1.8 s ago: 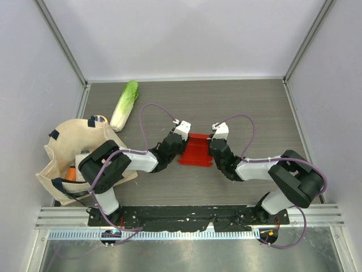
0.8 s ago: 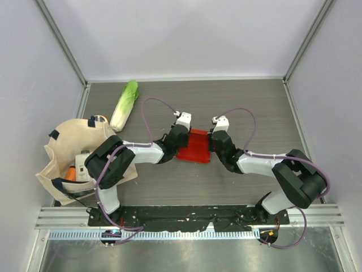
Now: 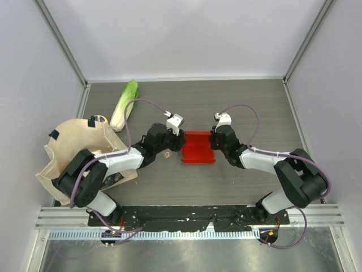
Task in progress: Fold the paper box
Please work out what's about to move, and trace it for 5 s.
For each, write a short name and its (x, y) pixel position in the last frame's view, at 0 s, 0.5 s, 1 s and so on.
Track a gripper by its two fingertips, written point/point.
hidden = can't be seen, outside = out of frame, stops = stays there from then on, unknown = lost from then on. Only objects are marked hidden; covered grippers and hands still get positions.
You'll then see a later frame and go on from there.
red paper box: (198, 147) (197, 146) (197, 145) (197, 147) (196, 148) (199, 144) (203, 141) (200, 144) (191, 151) (193, 154) (197, 152)
robot's left gripper: (180, 137)/(186, 140) (183, 134)/(185, 135) (186, 129)/(186, 129) (184, 134)/(186, 135) (171, 141)/(185, 144) (175, 155)/(186, 150) (192, 156)/(198, 152) (193, 153)/(194, 153) (178, 147)/(179, 147) (184, 146)/(185, 147) (192, 134)/(195, 144)
robot's right gripper: (210, 139)/(211, 139) (210, 139)/(210, 139) (210, 139)/(210, 139) (210, 141)/(211, 141) (210, 142)/(211, 142) (216, 144)/(216, 144) (220, 144)/(220, 144) (216, 145)/(225, 149) (219, 146)/(233, 148) (223, 152)/(239, 155) (229, 152)/(244, 159)

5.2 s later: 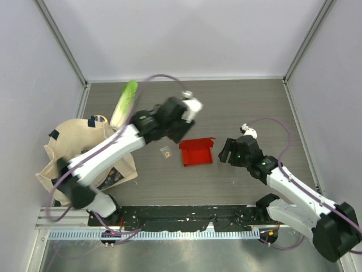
red paper box: (197, 152) (197, 152) (197, 152) (197, 152) (197, 152) (197, 151) (197, 150) (192, 149) (199, 158) (194, 160) (192, 160)
robot's left gripper: (173, 126)/(182, 134) (163, 161)/(174, 160) (176, 158)/(186, 156) (178, 156)/(186, 155) (180, 156)/(186, 155) (181, 156)/(185, 155) (182, 155)/(183, 155) (177, 152)/(177, 152) (182, 154)/(192, 156) (173, 153)/(188, 156) (164, 147)/(179, 149)
robot's right gripper: (220, 155)/(233, 158) (211, 154)/(219, 153) (209, 152)/(214, 152) (210, 151)/(213, 150) (210, 150)/(211, 150) (209, 150)/(210, 150) (209, 149)/(210, 149) (211, 148)/(211, 148) (219, 149)/(222, 149) (215, 156)/(227, 156) (207, 168)/(219, 167)

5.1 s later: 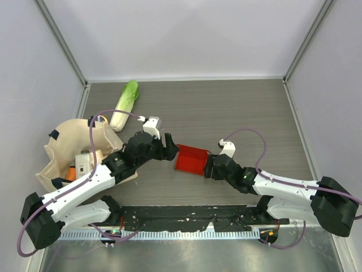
red paper box: (191, 160) (190, 159) (189, 159) (189, 159) (192, 157) (200, 153) (207, 150) stops
robot's left gripper: (163, 145)/(178, 147) (160, 147)/(176, 150) (155, 152)/(172, 153) (153, 162)/(169, 161) (168, 165)/(179, 165) (189, 157)/(196, 157) (169, 146)/(184, 145) (156, 150)/(171, 146) (161, 154)/(171, 150) (164, 153)/(166, 153) (168, 148)/(169, 148)
robot's right gripper: (205, 169)/(217, 169) (207, 164)/(217, 165) (210, 164)/(218, 165) (203, 165)/(217, 164) (202, 171)/(212, 171) (210, 158)/(218, 161) (223, 153)/(236, 158) (228, 154)/(241, 158) stops

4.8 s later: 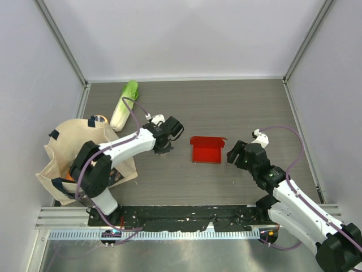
red paper box: (207, 150) (207, 150) (207, 150) (207, 150) (207, 150) (207, 150) (207, 149) (207, 148) (206, 143) (203, 140) (200, 142)
small clear plastic packet: (164, 151) (187, 146) (204, 148) (204, 153) (205, 154) (205, 154) (205, 154) (205, 153) (204, 149) (201, 145) (199, 146)
robot's left gripper: (162, 151)/(163, 151) (189, 146)/(190, 146) (206, 147)/(206, 148) (193, 146)/(204, 150) (175, 145)/(186, 149) (182, 142)/(191, 147) (190, 137)/(195, 141) (191, 140)/(192, 141) (193, 137)/(193, 137) (188, 129)/(189, 129) (188, 135)/(188, 135)
robot's right gripper: (228, 154)/(241, 158) (229, 154)/(241, 158) (229, 153)/(242, 157) (226, 156)/(238, 160) (220, 150)/(231, 150) (222, 147)/(229, 147) (221, 144)/(225, 144) (223, 144)/(224, 144) (222, 140)/(222, 140) (217, 136)/(217, 136) (214, 141)/(215, 141)

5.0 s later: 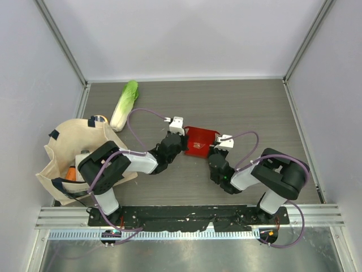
red paper box: (200, 142) (200, 144) (201, 145) (205, 147) (205, 147) (205, 147) (205, 147) (198, 139) (194, 137) (195, 141) (197, 144)
small clear plastic packet: (199, 146) (199, 147) (201, 146) (203, 148) (203, 148) (203, 148) (203, 148) (197, 142) (193, 139) (194, 141) (195, 143)
robot's left gripper: (188, 135)/(188, 135) (189, 137)/(190, 137) (189, 137)/(191, 138) (182, 136)/(193, 140) (184, 136)/(191, 142) (187, 135)/(193, 141) (192, 137)/(195, 140) (189, 131)/(189, 131) (183, 126)/(184, 126) (185, 130)/(185, 130) (185, 135)/(186, 135)
robot's right gripper: (214, 140)/(215, 141) (213, 143)/(214, 143) (214, 143)/(214, 143) (213, 143)/(228, 143) (218, 145)/(230, 144) (217, 144)/(225, 143) (219, 144)/(222, 143) (215, 137)/(216, 137) (209, 131)/(210, 131) (210, 136)/(210, 136) (211, 141)/(212, 141)

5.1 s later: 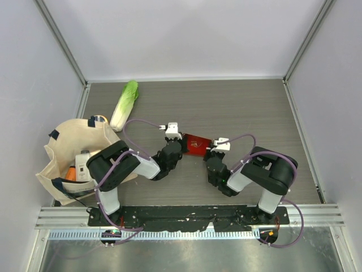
red paper box: (197, 145) (196, 143) (196, 142) (199, 144) (197, 144) (197, 144) (198, 145) (197, 148) (196, 151) (196, 151) (199, 154)
robot's left gripper: (185, 136)/(185, 136) (183, 137)/(183, 137) (183, 138)/(184, 138) (185, 139)/(185, 139) (185, 138)/(186, 138) (185, 138)/(185, 138) (186, 141)/(187, 141) (185, 149)/(191, 151) (185, 159)/(194, 165) (196, 152)/(198, 153) (196, 158)/(198, 159)
robot's right gripper: (211, 142)/(211, 142) (211, 145)/(215, 146) (209, 144)/(222, 145) (205, 127)/(219, 131) (200, 133)/(210, 137) (202, 135)/(209, 139) (203, 137)/(210, 140) (202, 145)/(208, 147) (205, 149)/(210, 150) (206, 150)/(211, 151) (209, 145)/(218, 146)

